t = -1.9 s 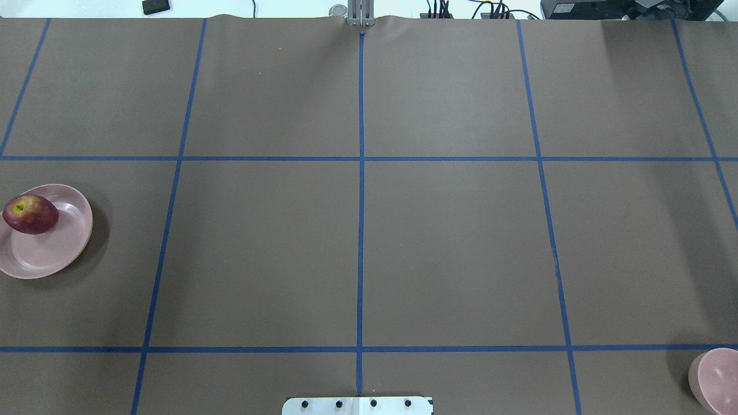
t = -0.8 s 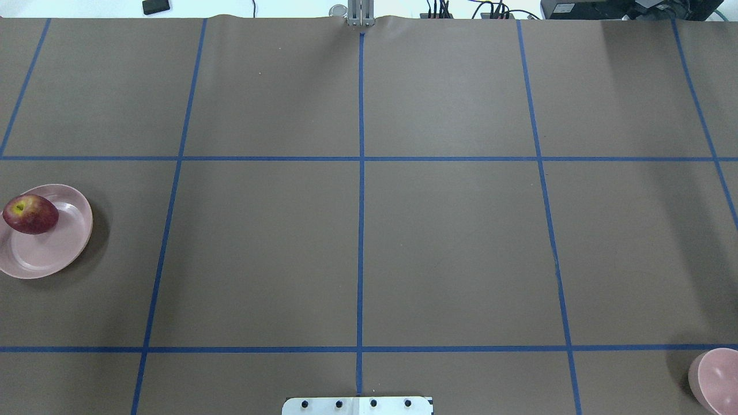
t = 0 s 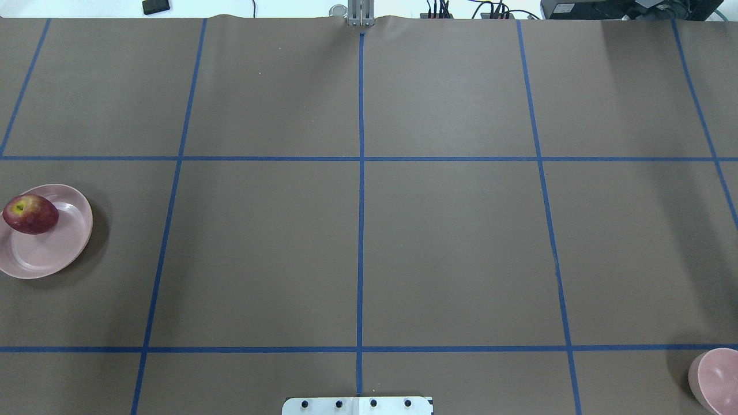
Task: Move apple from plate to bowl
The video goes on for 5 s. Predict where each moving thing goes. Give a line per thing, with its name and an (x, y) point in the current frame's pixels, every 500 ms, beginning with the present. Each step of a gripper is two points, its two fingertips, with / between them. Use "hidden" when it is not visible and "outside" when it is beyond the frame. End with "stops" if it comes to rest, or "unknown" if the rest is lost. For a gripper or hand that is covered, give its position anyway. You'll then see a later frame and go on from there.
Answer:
robot's right gripper: outside outside outside outside outside outside outside outside outside outside (735, 377)/outside

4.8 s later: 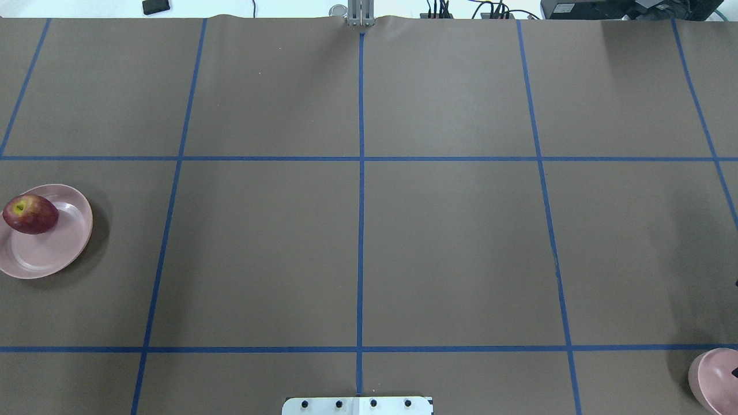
pink bowl: (721, 382) (717, 379) (711, 358) (671, 279) (597, 185) (502, 118) (410, 129) (374, 159) (362, 174) stops
robot's right gripper: (737, 377)/outside (735, 373)/outside (731, 359)/(732, 359) (691, 282)/(692, 282) (629, 194)/(630, 194) (528, 121)/(530, 121) (434, 136)/(436, 136) (397, 166)/(399, 166) (388, 180)/(390, 180) (377, 177)/(394, 178) (381, 133)/(422, 138)

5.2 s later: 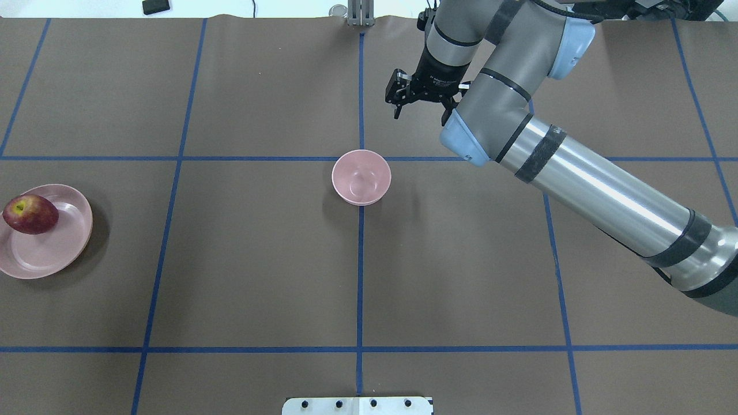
red apple: (31, 214) (31, 214) (31, 214) (31, 214) (31, 214) (31, 215) (31, 215) (20, 225) (70, 186) (194, 152) (290, 148)
robot's left gripper: outside outside outside/(29, 185) outside/(43, 194) (4, 208)/(49, 205) (15, 211)/(59, 209) (22, 213)/(63, 211) (10, 223)/(47, 221) (49, 186)/(92, 182) (188, 155)/(229, 144) (294, 139)/(331, 125)
robot's right gripper: (398, 117)/(441, 123) (422, 104)/(466, 112) (426, 102)/(469, 110) (427, 102)/(471, 111) (430, 104)/(473, 112) (431, 105)/(474, 113) (431, 105)/(475, 113) (434, 108)/(477, 116) (441, 111)/(484, 119) (468, 117)/(512, 123) (511, 109)/(553, 113)

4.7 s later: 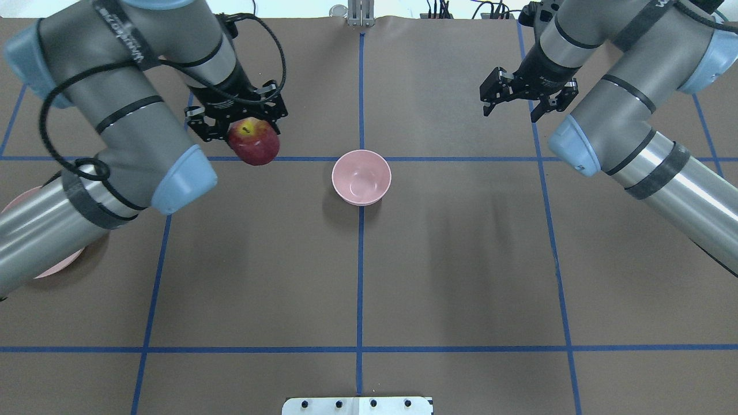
red apple: (253, 141) (314, 153) (356, 167) (360, 175) (365, 174) (366, 173) (363, 176) stops
robot's left gripper: (235, 147)/(275, 135) (319, 142)/(355, 129) (340, 172)/(374, 161) (344, 179)/(377, 169) (345, 178)/(379, 168) (333, 160)/(375, 148) (225, 115)/(272, 115) (72, 95)/(122, 104) outside outside outside
robot's right gripper: (486, 113)/(529, 119) (521, 108)/(563, 111) (526, 107)/(569, 110) (527, 106)/(569, 110) (526, 107)/(569, 110) (533, 107)/(576, 110) (572, 100)/(615, 102) (645, 94)/(691, 95) outside outside outside

